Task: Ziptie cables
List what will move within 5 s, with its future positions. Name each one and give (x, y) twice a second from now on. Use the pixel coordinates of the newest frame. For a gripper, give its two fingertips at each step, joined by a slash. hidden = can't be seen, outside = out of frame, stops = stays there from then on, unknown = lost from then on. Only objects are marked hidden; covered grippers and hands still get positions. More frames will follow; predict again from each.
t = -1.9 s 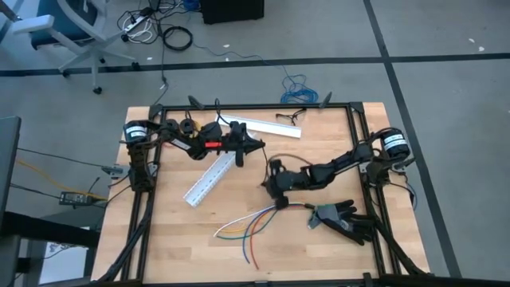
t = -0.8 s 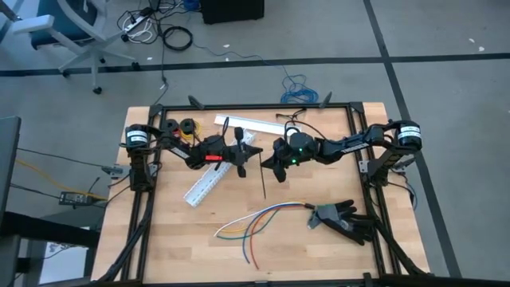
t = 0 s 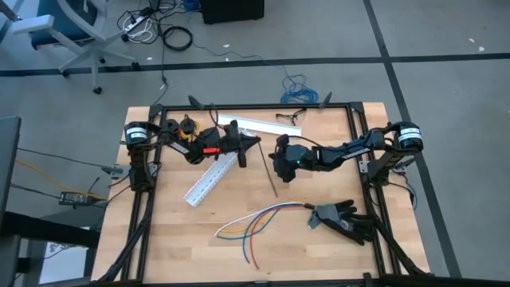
robot's left gripper: (260, 139)/(260, 139) (261, 135)/(261, 135) (261, 142)/(261, 142) (261, 139)/(261, 139) (261, 137)/(261, 137) (260, 138)/(260, 138) (260, 137)/(260, 137) (258, 133)/(258, 133) (259, 133)/(259, 133) (266, 150)/(266, 150) (267, 158)/(267, 158)
robot's right gripper: (268, 155)/(268, 155) (269, 152)/(269, 151) (267, 174)/(264, 172) (264, 178)/(261, 177) (266, 176)/(264, 174) (266, 174)/(264, 173) (264, 190)/(261, 189) (266, 195)/(264, 194) (264, 195)/(264, 195) (258, 180)/(258, 180) (259, 169)/(259, 169)

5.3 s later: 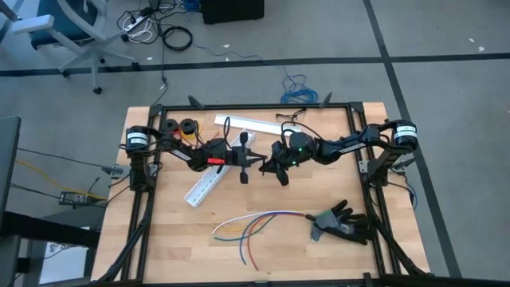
robot's right gripper: (259, 169)/(259, 169) (259, 168)/(259, 168) (260, 169)/(260, 169) (260, 166)/(260, 166) (260, 167)/(260, 167) (260, 166)/(260, 166) (261, 167)/(261, 167) (261, 166)/(261, 166) (259, 163)/(259, 163) (260, 157)/(260, 157) (260, 158)/(260, 158)

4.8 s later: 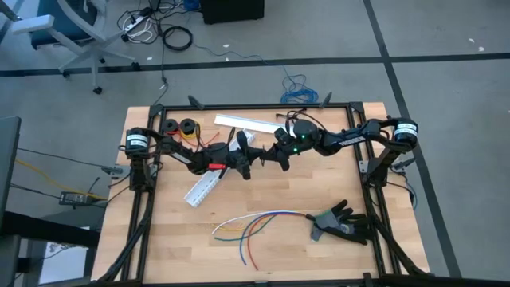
robot's right gripper: (260, 156)/(260, 156) (261, 159)/(261, 156) (266, 162)/(265, 158) (263, 155)/(262, 151) (262, 154)/(261, 151) (260, 139)/(260, 139) (263, 149)/(263, 148) (263, 150)/(262, 146) (264, 146)/(263, 143) (263, 154)/(262, 151) (265, 155)/(264, 152)

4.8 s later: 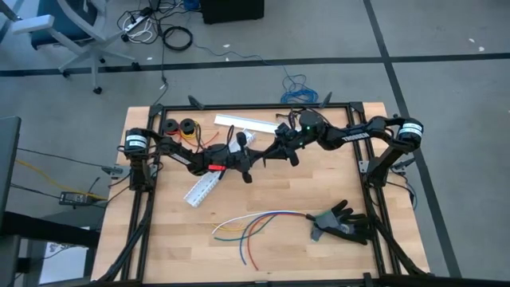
black zip tie: (264, 157) (265, 158) (265, 159) (264, 158) (263, 158) (256, 158) (243, 159) (236, 162) (237, 162) (237, 166) (236, 173)
bundle of coloured cables: (256, 227) (256, 227) (256, 227) (256, 227) (256, 227) (256, 227) (256, 227) (256, 227) (256, 227) (256, 227) (261, 208)
robot's left gripper: (266, 152)/(266, 152) (267, 152)/(267, 152) (267, 152)/(267, 152) (267, 156)/(267, 157) (267, 160)/(267, 160) (261, 161)/(261, 161) (242, 167)/(242, 167) (239, 168)/(239, 168) (240, 168)/(240, 168) (240, 172)/(240, 172) (240, 179)/(240, 180)
robot's right gripper: (265, 157)/(263, 154) (264, 153)/(263, 150) (262, 150)/(262, 150) (262, 139)/(262, 139) (262, 135)/(262, 135) (264, 150)/(263, 147) (264, 162)/(263, 158) (298, 176)/(299, 171) (311, 192)/(312, 187) (301, 216)/(301, 211) (288, 200)/(288, 200)

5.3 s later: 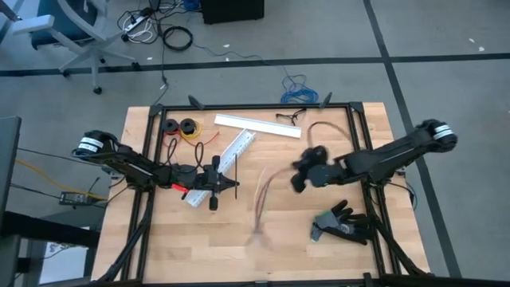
black zip tie: (236, 178) (237, 174) (243, 170) (245, 165) (243, 163) (238, 161) (233, 162) stops
bundle of coloured cables: (265, 194) (273, 184) (269, 180) (266, 177) (262, 174) (258, 171) stops
robot's left gripper: (239, 184)/(239, 184) (240, 181)/(240, 181) (247, 177)/(247, 177) (252, 167)/(252, 167) (248, 166)/(249, 166) (240, 160)/(240, 160) (235, 166)/(235, 166) (236, 171)/(236, 172) (238, 168)/(238, 169) stops
robot's right gripper: (291, 165)/(291, 165) (302, 187)/(302, 187) (259, 164)/(259, 164) (249, 164)/(249, 164) (245, 174)/(246, 172) (245, 190)/(246, 187) (252, 194)/(252, 189) (266, 196)/(266, 188) (240, 189)/(239, 183) (241, 183)/(241, 180) (244, 176)/(243, 173)

